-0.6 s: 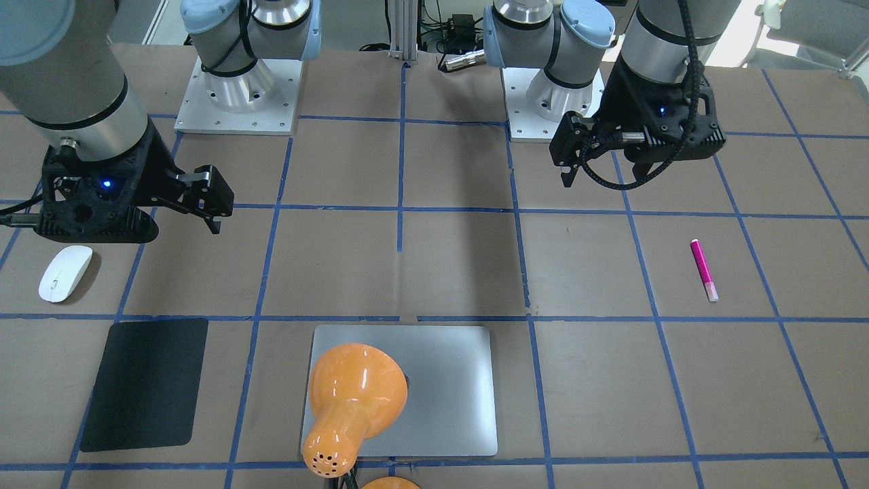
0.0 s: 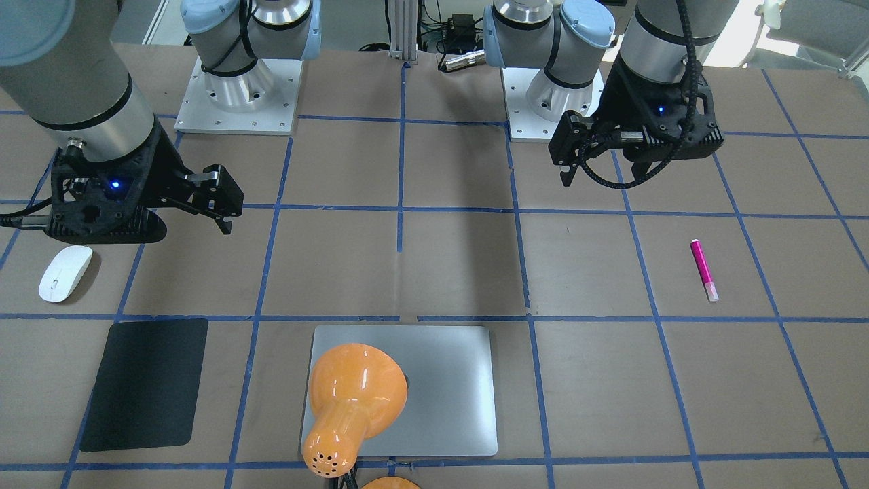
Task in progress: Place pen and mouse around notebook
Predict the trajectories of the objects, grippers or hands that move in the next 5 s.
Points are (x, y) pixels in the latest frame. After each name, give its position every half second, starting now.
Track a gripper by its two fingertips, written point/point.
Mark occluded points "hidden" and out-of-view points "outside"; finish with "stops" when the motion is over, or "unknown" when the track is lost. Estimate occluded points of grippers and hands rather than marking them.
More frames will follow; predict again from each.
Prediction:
white computer mouse: (65, 273) (65, 273) (65, 273) (65, 273) (64, 273) (64, 273) (89, 311) (116, 351) (134, 369) (146, 377) (148, 378)
pink pen: (703, 270) (703, 270) (703, 270) (704, 270) (707, 270) (709, 270) (696, 267) (682, 263) (644, 262) (588, 260) (516, 255)
robot's left gripper: (632, 177)/(567, 182) (657, 162)/(592, 170) (758, 182)/(698, 183) (765, 246)/(715, 241) (735, 274)/(693, 270) (718, 279)/(699, 277) (713, 279)/(705, 278) (695, 271)/(688, 272) (648, 270)/(642, 273) (601, 265)/(596, 270) (520, 255)/(517, 261)
robot's right gripper: (226, 228)/(151, 230) (196, 241)/(123, 245) (79, 278)/(19, 279) (72, 282)/(22, 280) (84, 272)/(36, 268) (84, 272)/(50, 270) (76, 285)/(41, 281) (134, 343)/(96, 343) (160, 369)/(123, 372) (170, 371)/(127, 374) (150, 363)/(88, 368)

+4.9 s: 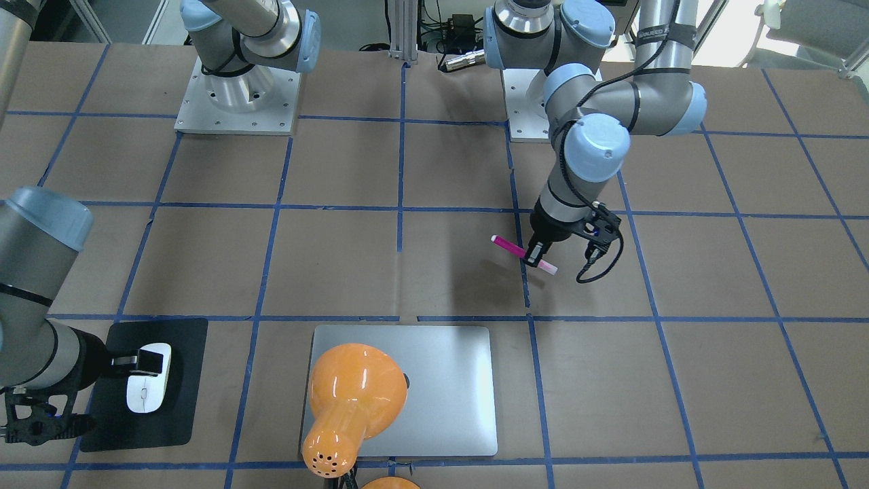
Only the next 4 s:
pink pen: (524, 255) (475, 253) (426, 251) (398, 252) stops
robot's left gripper: (534, 257)/(531, 263) (469, 242)/(466, 248) (424, 244)/(422, 250) (406, 253)/(403, 259) (410, 244)/(399, 272) (465, 213)/(429, 241) (588, 164)/(537, 173) (620, 151)/(560, 158) (627, 157)/(566, 164)
robot's right gripper: (155, 368)/(95, 372) (169, 308)/(98, 315) (204, 234)/(134, 237) (206, 224)/(136, 226) (207, 223)/(136, 225) (225, 222)/(154, 221) (245, 230)/(173, 227) stops

